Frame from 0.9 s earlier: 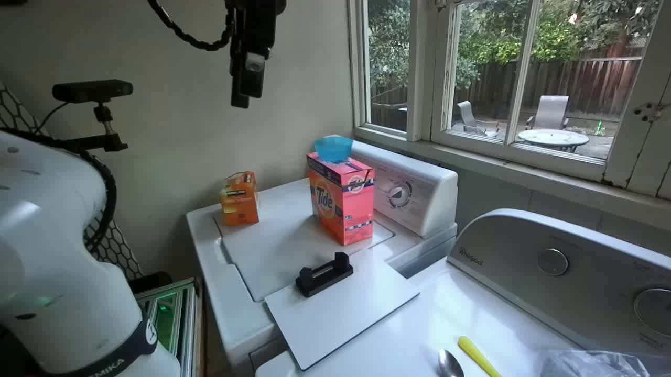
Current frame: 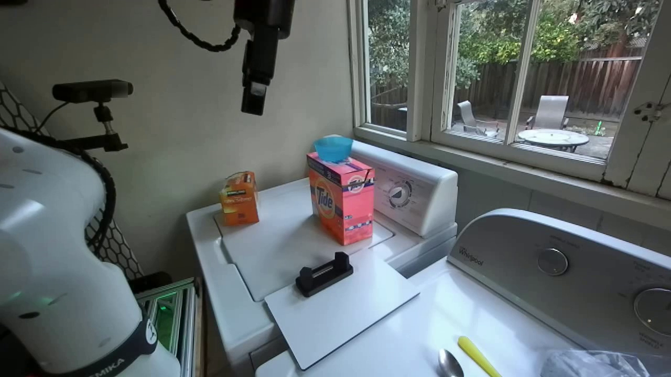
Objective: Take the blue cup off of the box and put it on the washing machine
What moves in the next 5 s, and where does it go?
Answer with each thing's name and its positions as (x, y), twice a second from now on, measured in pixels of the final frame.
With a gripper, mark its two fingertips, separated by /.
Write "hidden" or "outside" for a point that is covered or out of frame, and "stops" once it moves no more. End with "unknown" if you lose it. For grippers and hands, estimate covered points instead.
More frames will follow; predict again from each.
translucent blue plastic cup: (333, 149) (333, 149) (333, 149) (333, 149) (333, 149) (333, 149) (336, 147) (342, 140) (361, 136) (383, 140) (394, 146)
gripper: (254, 115)/(249, 114) (296, 131)/(294, 119) (318, 138)/(317, 124) (317, 139)/(316, 123) (326, 153)/(324, 137) (339, 153)/(335, 137) (342, 150)/(340, 144) (341, 148)/(341, 148) (367, 134)/(366, 134) (391, 145)/(390, 145) (393, 147)/(393, 146)

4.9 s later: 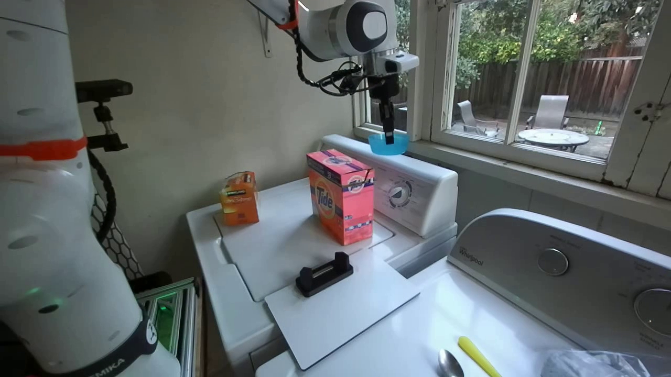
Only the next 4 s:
translucent blue plastic cup: (389, 143) (407, 151) (424, 159) stops
gripper: (391, 144)/(391, 143) (408, 161)/(408, 161) (422, 161)/(423, 161) (427, 160)/(427, 160) (425, 160)/(425, 159) (424, 161)/(425, 160) (420, 165)/(425, 157) (423, 145)/(430, 132) (435, 89)/(429, 75)

